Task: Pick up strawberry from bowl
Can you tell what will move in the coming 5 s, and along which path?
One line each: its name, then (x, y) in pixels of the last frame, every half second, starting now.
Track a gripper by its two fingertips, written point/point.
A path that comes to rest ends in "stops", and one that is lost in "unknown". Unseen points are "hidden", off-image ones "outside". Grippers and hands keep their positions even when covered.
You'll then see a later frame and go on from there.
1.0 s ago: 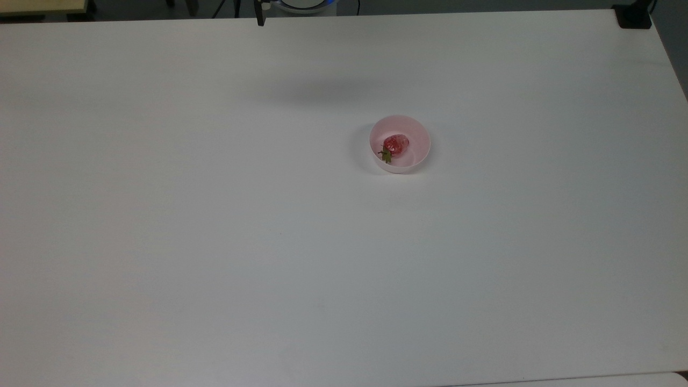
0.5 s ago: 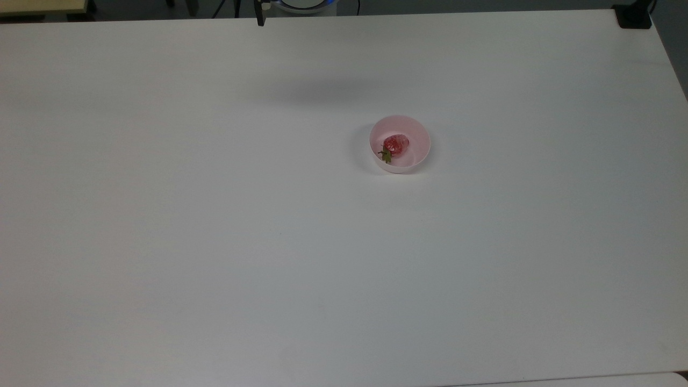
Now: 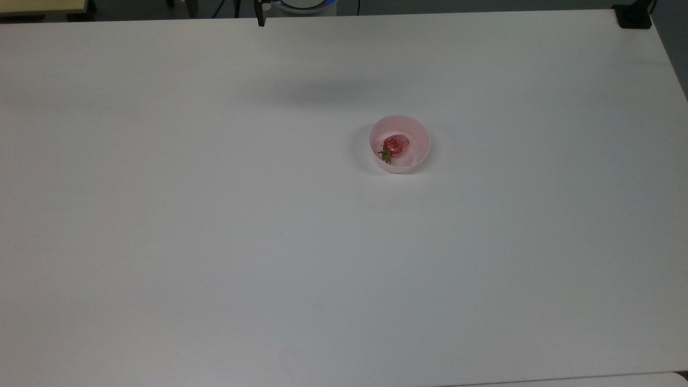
red strawberry: (393, 147) (393, 147) (393, 147) (393, 147) (393, 147) (394, 148) (397, 150) (388, 138) (317, 130) (268, 167) (258, 173)
black robot gripper: (193, 16)/(262, 26) (237, 54)/(301, 51) (325, 80)/(377, 96) (365, 109)/(404, 136) (384, 129)/(413, 152) (387, 139)/(411, 161) (390, 144)/(407, 158) (380, 131)/(400, 145) (305, 126)/(330, 134) (252, 165)/(281, 168) (213, 139)/(266, 144)

